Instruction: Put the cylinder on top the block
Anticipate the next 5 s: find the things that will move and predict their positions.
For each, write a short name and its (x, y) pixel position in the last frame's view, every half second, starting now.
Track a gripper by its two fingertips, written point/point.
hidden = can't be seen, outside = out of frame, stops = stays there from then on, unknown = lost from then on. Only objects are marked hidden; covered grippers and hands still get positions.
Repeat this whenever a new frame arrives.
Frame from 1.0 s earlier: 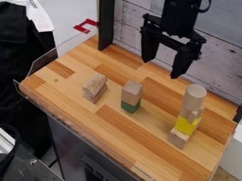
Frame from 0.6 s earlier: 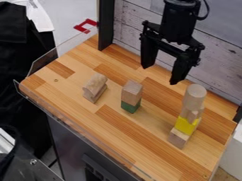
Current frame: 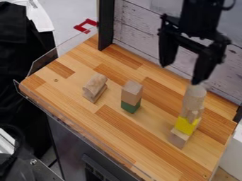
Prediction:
wooden cylinder: (194, 97) (194, 97) (194, 97) (184, 86) (175, 76) (150, 73) (134, 76) (133, 79) stops
black robot gripper: (166, 65)/(196, 83) (181, 80)/(211, 99) (182, 88)/(212, 107) (173, 81)/(199, 96) (163, 74)/(185, 85) (139, 72)/(158, 81) (124, 76)/(142, 83) (122, 79)/(141, 86) (119, 81)/(141, 89) (130, 44)/(157, 55) (155, 35)/(186, 48)

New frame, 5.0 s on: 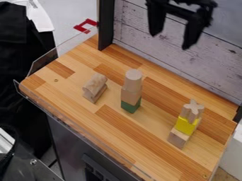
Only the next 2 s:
black robot gripper: (155, 35)/(186, 48) (160, 52)/(191, 66) (165, 69)/(195, 85) (168, 76)/(197, 92) (168, 76)/(197, 92)

